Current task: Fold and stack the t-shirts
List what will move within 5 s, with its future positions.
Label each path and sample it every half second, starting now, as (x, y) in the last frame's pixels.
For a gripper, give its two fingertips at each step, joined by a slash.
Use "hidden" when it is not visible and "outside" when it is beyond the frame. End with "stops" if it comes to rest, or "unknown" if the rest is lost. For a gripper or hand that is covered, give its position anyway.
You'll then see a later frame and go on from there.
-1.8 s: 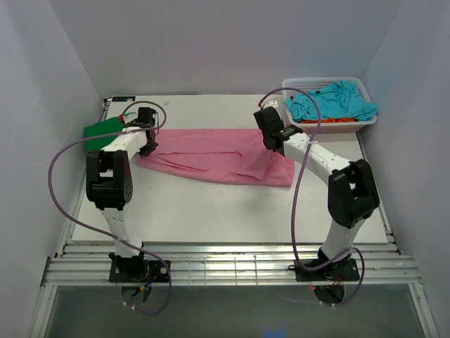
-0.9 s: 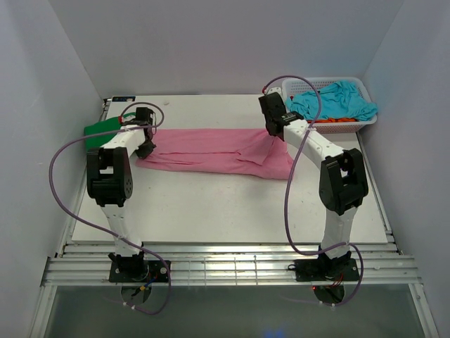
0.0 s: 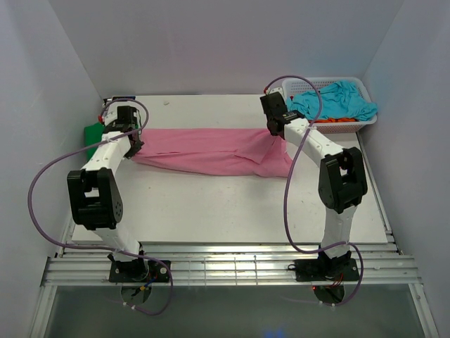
robot's left gripper: (132, 154)/(132, 154) (137, 159)/(137, 159) (141, 149)/(141, 149) (134, 150)/(146, 141) (175, 134)/(178, 133) (199, 162)/(199, 162) (203, 164)/(203, 164) (200, 164)/(200, 164) (196, 162)/(196, 162) (192, 164)/(192, 164) (191, 164)/(191, 164)
robot's right gripper: (283, 129)/(283, 129) (283, 131)/(283, 131) (281, 131)/(281, 131) (281, 134)/(281, 134) (282, 128)/(297, 125) (263, 150)/(275, 147) (255, 156)/(263, 154) (256, 157)/(256, 157) (250, 132)/(250, 132) (249, 134)/(258, 131) (263, 126)/(276, 122)

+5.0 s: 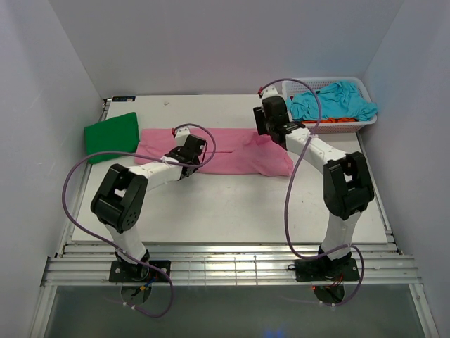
robot's left gripper: (191, 164)/(191, 164) (192, 157)/(192, 157) (189, 161)/(189, 161) (182, 161)/(182, 161) (192, 164)/(192, 164) (189, 168)/(189, 168) (155, 166)/(155, 166) (157, 170)/(157, 170) (152, 177)/(152, 177) (157, 157)/(157, 157) (156, 172)/(156, 172)
robot's right gripper: (263, 126)/(276, 122) (271, 157)/(273, 157) (276, 172)/(278, 171) (279, 172)/(281, 172) (297, 177)/(300, 177) (304, 176)/(307, 176) (293, 162)/(296, 162) (286, 168)/(288, 167) (284, 164)/(286, 164) (283, 159)/(285, 159) (282, 156)/(284, 156)

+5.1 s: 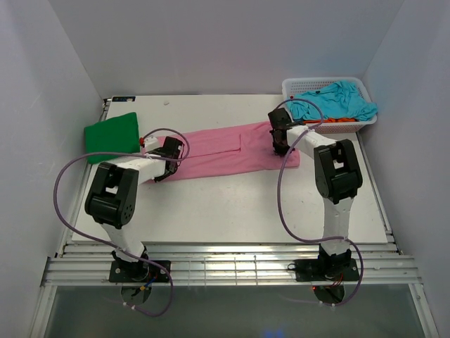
pink t-shirt: (221, 153) (218, 150) (218, 148) (217, 144) (215, 144) (213, 149) (215, 154) (219, 165) (225, 177) (226, 181) (226, 181)
robot's left gripper: (155, 176)/(155, 176) (152, 192)/(152, 192) (153, 182)/(153, 182) (157, 173)/(157, 173) (155, 175)/(155, 175) (162, 189)/(162, 189) (183, 202)/(183, 202) (206, 221)/(206, 221) (236, 231)/(236, 231) (250, 186)/(255, 186) (228, 141)/(228, 141)
robot's right gripper: (281, 154)/(283, 154) (278, 144)/(280, 144) (276, 140)/(278, 140) (273, 133)/(276, 133) (272, 132)/(275, 132) (269, 131)/(273, 131) (266, 129)/(269, 129) (260, 129)/(263, 129) (252, 129)/(257, 128) (260, 103)/(271, 101) (279, 133)/(279, 133)

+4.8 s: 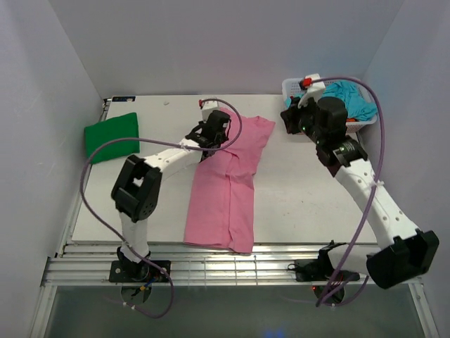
pink t-shirt: (226, 181) (226, 181) (225, 178) (222, 170) (221, 163) stops
robot's left gripper: (218, 134)/(218, 134) (240, 141)/(240, 141) (241, 140)/(241, 140) (224, 130)/(224, 130) (222, 120)/(222, 120) (217, 122)/(217, 122) (204, 152)/(204, 152) (192, 162)/(192, 162) (186, 167)/(186, 167) (179, 198)/(190, 193) (186, 215)/(196, 210)
robot's right gripper: (281, 113)/(281, 113) (287, 150)/(287, 150) (283, 163)/(283, 163) (281, 164)/(281, 164) (270, 180)/(270, 180) (248, 202)/(250, 201) (232, 216)/(235, 213) (226, 215)/(232, 211) (232, 214)/(239, 210) (241, 208)/(258, 202) (247, 218)/(263, 213)

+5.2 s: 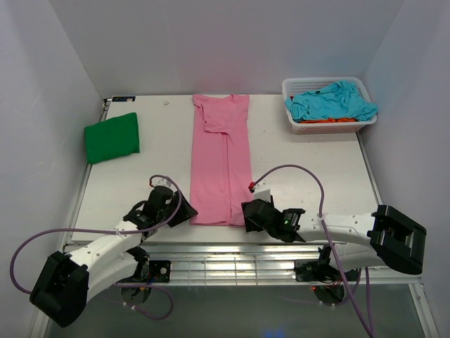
pink t-shirt: (221, 161) (221, 161) (221, 167) (219, 177) (218, 183) (216, 172) (216, 164) (216, 161) stops
robot's left gripper: (187, 217)/(197, 213) (191, 218)/(197, 215) (197, 218)/(197, 218) (202, 228)/(202, 228) (194, 242)/(194, 242) (193, 220)/(193, 220) (188, 198)/(188, 198) (189, 182)/(189, 182) (188, 168)/(188, 168) (189, 168)/(191, 168) (190, 133)/(195, 132)
robot's right gripper: (246, 219)/(260, 215) (243, 222)/(254, 219) (249, 221)/(250, 221) (252, 228)/(252, 228) (255, 236)/(255, 236) (250, 215)/(251, 215) (247, 194)/(247, 194) (241, 178)/(241, 178) (241, 169)/(241, 169) (238, 165)/(241, 165) (236, 141)/(244, 138)

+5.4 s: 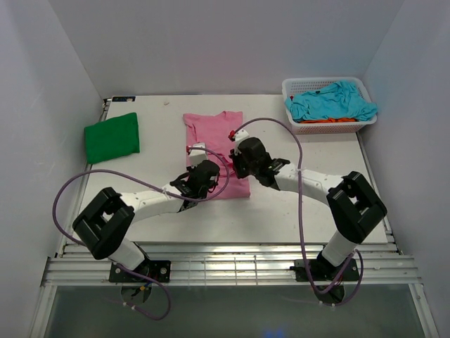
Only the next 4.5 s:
robot's left gripper: (209, 173)/(209, 173) (210, 185)/(210, 185) (208, 189)/(208, 189) (203, 192)/(203, 192) (200, 194)/(200, 194) (199, 174)/(209, 171) (181, 197)/(195, 194) (178, 200)/(192, 197) (180, 196)/(193, 192) (187, 193)/(193, 192)
robot's right gripper: (234, 167)/(234, 167) (222, 178)/(222, 178) (216, 175)/(216, 175) (210, 160)/(210, 160) (224, 143)/(224, 143) (233, 172)/(244, 167) (243, 186)/(258, 182) (241, 197)/(255, 194) (238, 195)/(251, 193) (239, 194)/(251, 192)

